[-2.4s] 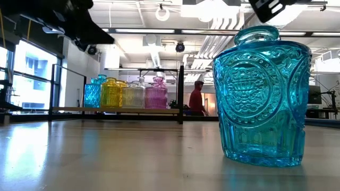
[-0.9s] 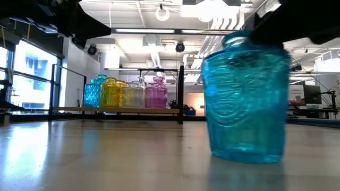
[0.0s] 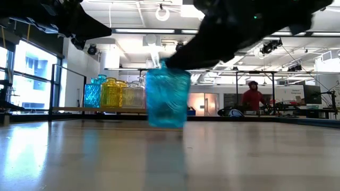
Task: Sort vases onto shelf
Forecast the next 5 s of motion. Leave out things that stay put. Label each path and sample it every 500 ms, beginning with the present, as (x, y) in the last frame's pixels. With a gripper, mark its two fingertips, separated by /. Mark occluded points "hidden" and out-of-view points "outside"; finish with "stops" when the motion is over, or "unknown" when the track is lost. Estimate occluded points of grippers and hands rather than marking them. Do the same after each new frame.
blue embossed glass vase: (168, 95) (135, 86) (112, 98) (113, 102) (115, 104) (115, 105) (115, 105) (115, 105) (115, 105) (116, 105) (103, 75)
robot's left gripper: (112, 32)/(112, 32) (112, 33)/(112, 33) (112, 33)/(112, 33) (112, 33)/(112, 33) (112, 33)/(112, 33) (111, 32)/(111, 32) (112, 48)/(112, 47) (117, 70)/(117, 66) (118, 85)/(120, 82) (121, 85)/(122, 84) (109, 60)/(112, 60)
robot's right gripper: (170, 65)/(170, 68) (140, 61)/(142, 65) (110, 72)/(115, 75) (111, 77)/(116, 78) (110, 77)/(118, 80) (131, 52)/(135, 54) (170, 69)/(170, 69) (186, 65)/(186, 65) (186, 66)/(186, 66) (186, 66)/(186, 66) (187, 68)/(187, 68)

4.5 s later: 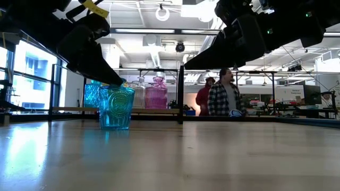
blue embossed glass vase: (116, 105) (103, 75) (80, 74) (73, 86) (81, 87) (84, 88) (85, 90) (86, 90) (88, 89) (88, 91) (88, 93)
robot's left gripper: (121, 85)/(122, 84) (109, 60)/(112, 60) (82, 58)/(88, 58) (73, 71)/(80, 71) (83, 72)/(89, 73) (86, 75)/(93, 76) (85, 77)/(92, 78) (86, 77)/(94, 78) (88, 76)/(96, 77) (87, 79)/(95, 80) (87, 76)/(97, 77)

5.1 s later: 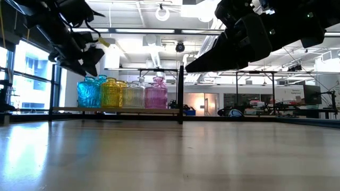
robot's left gripper: (86, 74)/(96, 75) (96, 66)/(101, 66) (89, 85)/(89, 85) (86, 86)/(86, 86) (85, 81)/(85, 81) (103, 65)/(103, 65) (102, 41)/(102, 41) (92, 39)/(92, 39) (83, 36)/(83, 36) (82, 31)/(82, 31) (87, 33)/(87, 32)
robot's right gripper: (187, 68)/(187, 68) (187, 68)/(187, 68) (187, 68)/(187, 68) (187, 68)/(187, 68) (187, 67)/(187, 67) (200, 35)/(200, 35) (228, 35)/(228, 35) (252, 30)/(252, 30) (263, 26)/(263, 26) (263, 27)/(263, 27) (260, 35)/(260, 35)

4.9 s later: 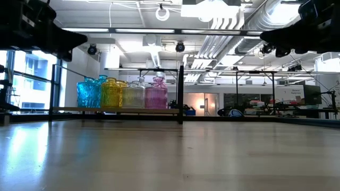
robot's left gripper: (87, 40)/(87, 40) (89, 43)/(89, 43) (90, 50)/(90, 50) (89, 46)/(89, 46) stops
robot's right gripper: (261, 34)/(261, 34) (255, 48)/(255, 48) (257, 71)/(257, 71) (261, 46)/(261, 46) (263, 43)/(263, 43) (259, 53)/(259, 53) stops

